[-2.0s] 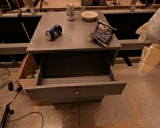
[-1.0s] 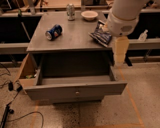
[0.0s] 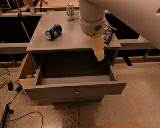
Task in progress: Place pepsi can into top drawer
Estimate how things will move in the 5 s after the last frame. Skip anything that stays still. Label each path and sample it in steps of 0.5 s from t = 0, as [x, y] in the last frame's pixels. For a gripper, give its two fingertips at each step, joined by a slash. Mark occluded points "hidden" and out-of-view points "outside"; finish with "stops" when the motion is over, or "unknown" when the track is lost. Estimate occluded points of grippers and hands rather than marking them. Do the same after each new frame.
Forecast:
blue Pepsi can: [54, 32] [54, 32] [54, 32] [54, 32] [54, 32] [54, 32] [54, 32] [54, 32] [54, 32] [55, 32] [57, 32]
robot gripper: [100, 60]/[81, 28] [99, 53]/[79, 24] [97, 43]/[75, 19] [93, 38]/[70, 17] [84, 35]/[60, 17] [74, 29]/[50, 9] [65, 27]/[42, 8] [62, 32]/[40, 16] [61, 34]/[42, 22] [60, 36]/[49, 29] [60, 36]/[51, 29]

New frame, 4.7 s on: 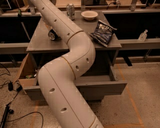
blue Pepsi can: [56, 32] [58, 31] [67, 28] [80, 25] [86, 23] [89, 29] [88, 51] [84, 66] [82, 67] [80, 69] [80, 72]
robot gripper: [60, 37]/[50, 30] [60, 36]/[51, 28] [69, 33]/[61, 24] [81, 31]/[75, 20] [87, 30]/[83, 16] [90, 36]/[88, 20] [87, 57]/[86, 43] [83, 71]/[82, 59] [81, 72]/[79, 61] [79, 74]/[78, 63] [81, 79]/[81, 61]

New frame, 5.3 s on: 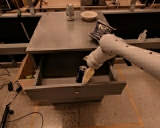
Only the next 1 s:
robot gripper: [84, 83]/[84, 59] [91, 77]/[93, 58] [98, 68]/[100, 62]

